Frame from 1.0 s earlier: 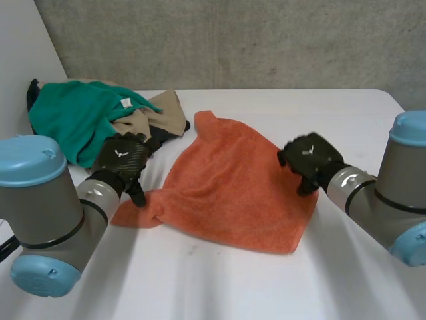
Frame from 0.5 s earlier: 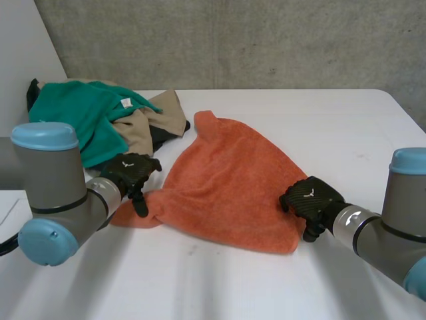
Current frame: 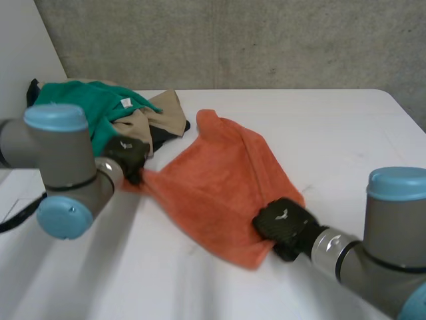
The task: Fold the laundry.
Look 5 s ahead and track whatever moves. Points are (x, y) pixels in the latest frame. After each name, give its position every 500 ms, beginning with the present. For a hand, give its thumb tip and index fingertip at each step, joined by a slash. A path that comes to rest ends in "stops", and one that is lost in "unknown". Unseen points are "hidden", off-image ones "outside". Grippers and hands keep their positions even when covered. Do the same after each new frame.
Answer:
orange towel: (222, 185) (197, 154) (173, 123) (196, 120) (236, 171) (234, 173) (234, 174) (240, 177) (259, 182) (258, 45) (253, 119)
left robot hand: (135, 181)/(142, 169) (110, 117)/(118, 106) (85, 53)/(93, 43) (102, 93)/(110, 78) (138, 190)/(148, 165) (118, 203)/(129, 163) (132, 207)/(136, 181) (97, 202)/(109, 188) (105, 156)/(117, 143) outside (142, 172)/(150, 159)
right robot hand: (279, 251)/(264, 237) (269, 180)/(258, 164) (260, 108)/(252, 91) (285, 98)/(277, 71) (300, 193)/(283, 159) (335, 171)/(313, 139) (306, 181)/(290, 162) (371, 168)/(353, 152) (402, 156)/(386, 143) outside (365, 155)/(358, 143)

